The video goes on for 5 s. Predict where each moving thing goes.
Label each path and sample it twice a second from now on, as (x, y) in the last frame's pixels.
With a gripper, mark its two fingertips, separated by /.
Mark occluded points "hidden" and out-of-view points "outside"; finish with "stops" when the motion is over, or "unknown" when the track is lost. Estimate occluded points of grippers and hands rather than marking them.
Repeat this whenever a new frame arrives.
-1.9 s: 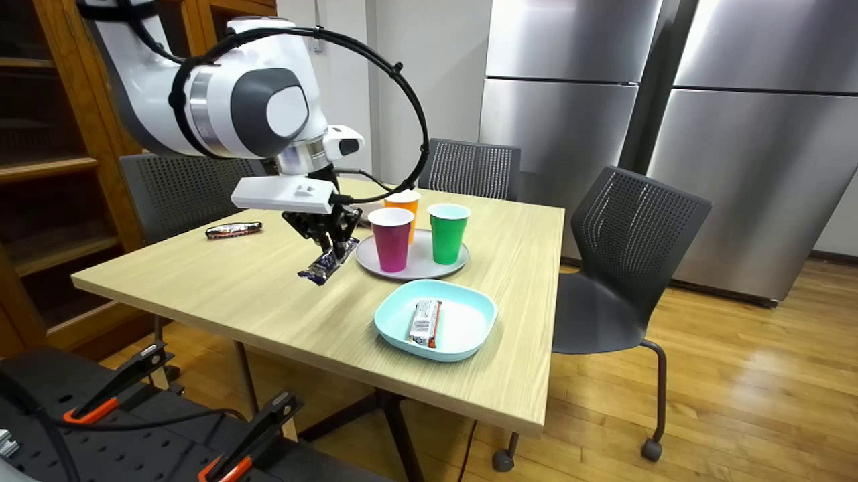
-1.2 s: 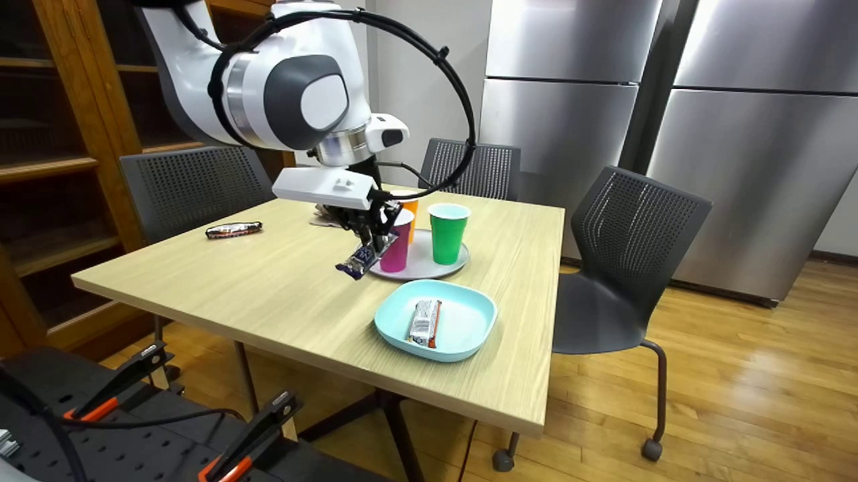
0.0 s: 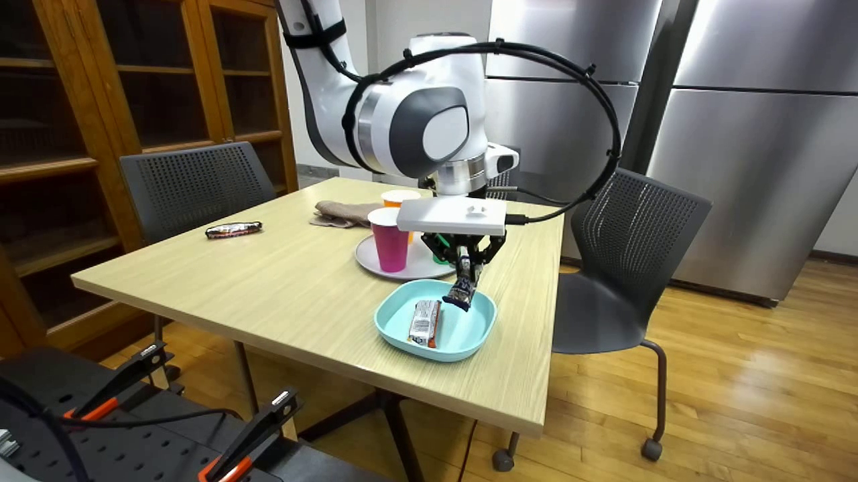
dark blue wrapped snack bar: (464, 287) (470, 310) (466, 316) stops
gripper: (472, 278)/(461, 278) (481, 302)/(468, 301) (488, 269)/(448, 269) (433, 240)/(386, 237) (385, 236)/(339, 230) (357, 229)/(310, 222) (328, 226)/(282, 220) (307, 224)/(262, 219) (292, 216)/(249, 213) stops

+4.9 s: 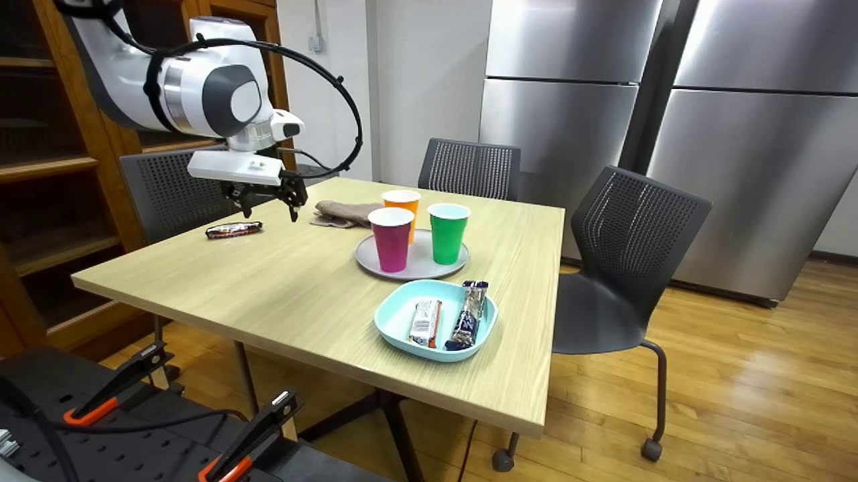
gripper: (293, 218)/(250, 215) (281, 212)/(243, 206) (252, 208)/(219, 202) (243, 211)/(214, 203) (246, 222)/(219, 213) (249, 231)/(224, 221) (250, 234)/(232, 227) (243, 231)/(239, 230) (238, 224)/(234, 223) (239, 223)/(234, 221) (245, 227)/(239, 225)

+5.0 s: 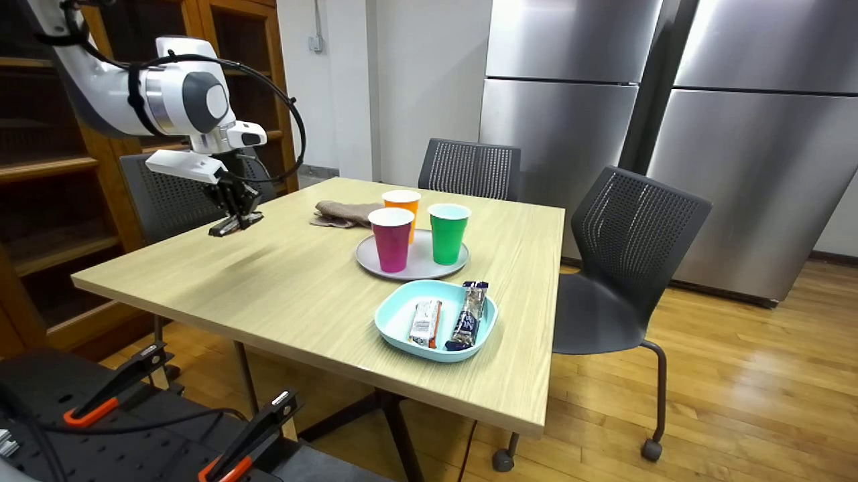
dark brown wrapped candy bar: (236, 224) (218, 236) (239, 238) (263, 239) (287, 240) (330, 248) (369, 254) (394, 268) (405, 280) (409, 290) (409, 302)
gripper: (245, 227)/(239, 225) (230, 238)/(224, 237) (234, 246)/(228, 244) (262, 243)/(256, 241) (296, 242)/(290, 240) (339, 249)/(333, 247) (378, 258)/(372, 256) (403, 269)/(396, 267) (417, 286)/(410, 284) (421, 289)/(406, 285) (403, 258)/(362, 252)

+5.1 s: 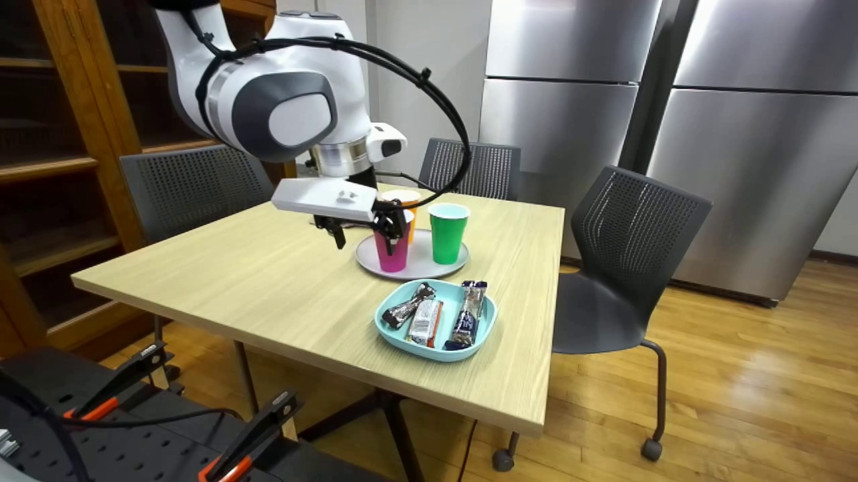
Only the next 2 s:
gripper: (390, 252)/(344, 247) (314, 247)/(272, 233) (280, 247)/(242, 226) (264, 248)/(229, 224) (261, 247)/(227, 221)

